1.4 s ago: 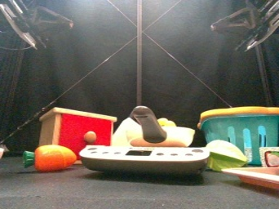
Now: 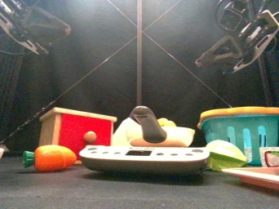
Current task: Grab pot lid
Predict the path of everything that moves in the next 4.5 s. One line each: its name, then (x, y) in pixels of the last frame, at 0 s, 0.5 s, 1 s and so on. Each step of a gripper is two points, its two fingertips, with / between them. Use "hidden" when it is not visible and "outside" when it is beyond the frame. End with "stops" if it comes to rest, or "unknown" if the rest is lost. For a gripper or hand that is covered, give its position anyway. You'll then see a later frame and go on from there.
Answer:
left gripper: (70, 28)/(69, 33) (70, 32)/(74, 41) (71, 34)/(77, 46) (72, 37)/(78, 48) (74, 39)/(80, 50) (74, 43)/(79, 53) (74, 47)/(79, 57) (74, 51)/(78, 60) stops
right gripper: (196, 62)/(197, 65) (187, 62)/(183, 72) (179, 71)/(175, 82) (173, 87)/(170, 95) (167, 104)/(166, 108) (171, 116)/(169, 119) (178, 127)/(174, 129) (185, 139)/(180, 140) (185, 146)/(180, 145) (184, 147)/(179, 147)

